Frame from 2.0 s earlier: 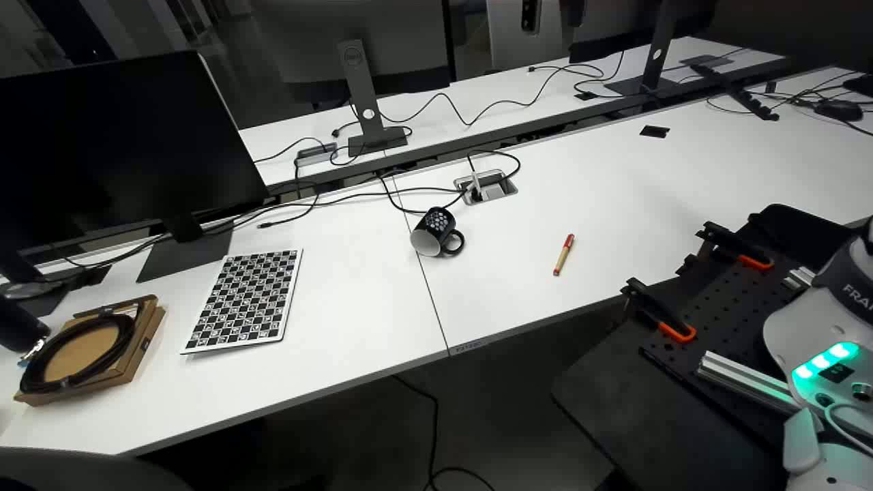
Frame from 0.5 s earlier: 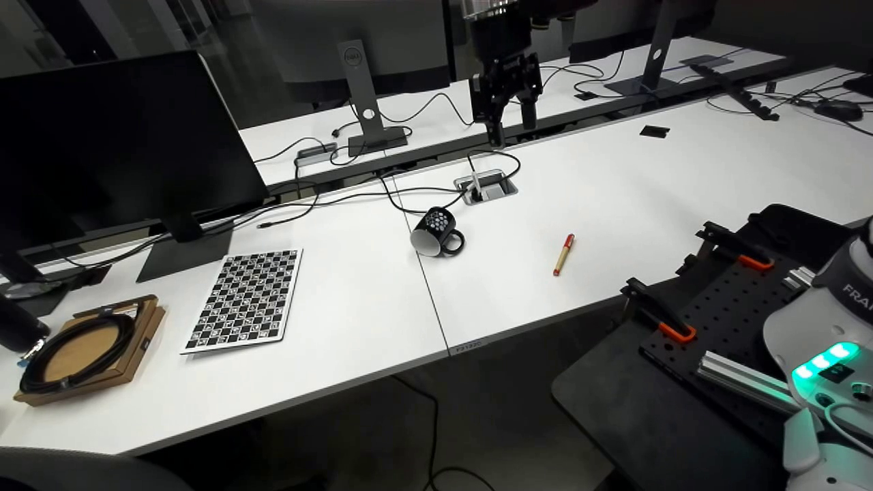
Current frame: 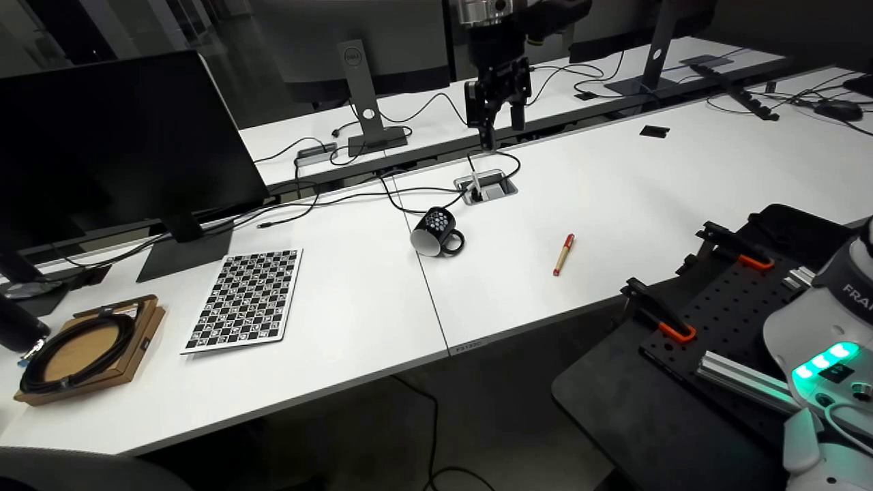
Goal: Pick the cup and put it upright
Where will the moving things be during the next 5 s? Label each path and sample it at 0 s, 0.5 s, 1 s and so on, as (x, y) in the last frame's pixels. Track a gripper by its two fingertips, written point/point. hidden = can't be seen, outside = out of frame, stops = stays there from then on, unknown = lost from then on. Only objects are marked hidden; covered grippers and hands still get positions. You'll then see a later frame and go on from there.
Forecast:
gripper: (517, 130)/(491, 151) (509, 179)/(488, 201) (480, 195)/(461, 217) (476, 198)/(457, 219) (471, 208)/(451, 228) (473, 227)/(455, 247) (462, 233)/(445, 253) (454, 237)/(438, 257) (451, 236)/(437, 257) (452, 237)/(439, 258) (453, 244)/(443, 261)

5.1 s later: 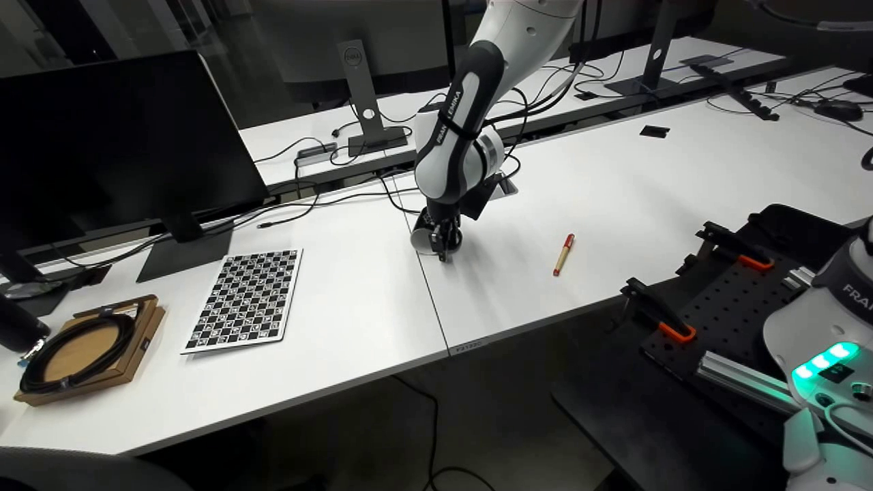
black patterned mug: (435, 232) (433, 233) (431, 234) (429, 235) (421, 243) (416, 248) (412, 248) (411, 244) (413, 239) (419, 237) (423, 236)
gripper: (452, 246)/(444, 260) (446, 251)/(445, 253) (445, 259)/(445, 259) (447, 264)/(447, 264) (438, 267)/(438, 267) (432, 274)/(432, 274) (423, 271)/(423, 271) (414, 263)/(414, 263) (413, 255)/(413, 255) (425, 249)/(425, 249) (431, 252)/(427, 247)

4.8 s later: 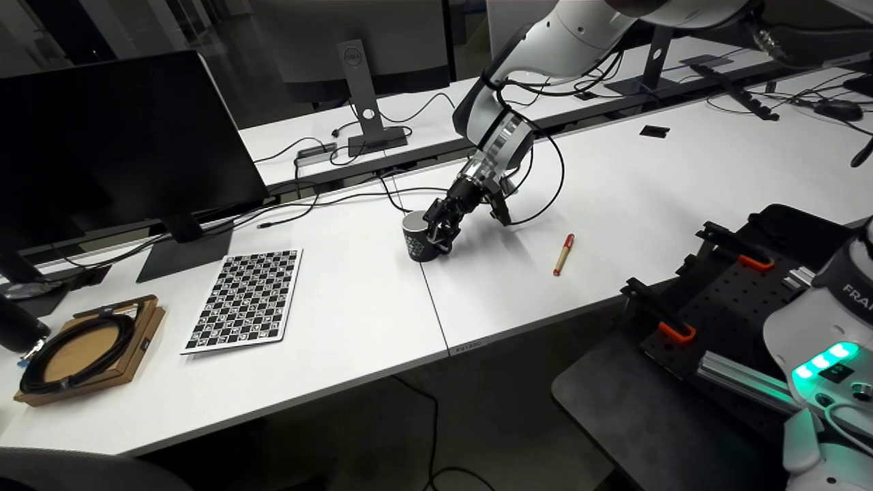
gripper: (429, 249)/(428, 248) (434, 255)/(425, 244) (439, 253)/(424, 238) (441, 247)/(427, 233) (446, 238)/(431, 227) (452, 220)/(436, 216) (453, 206)/(435, 212) (460, 186)/(441, 200) (470, 162)/(451, 180) (479, 147)/(457, 167) (479, 142)/(455, 161)

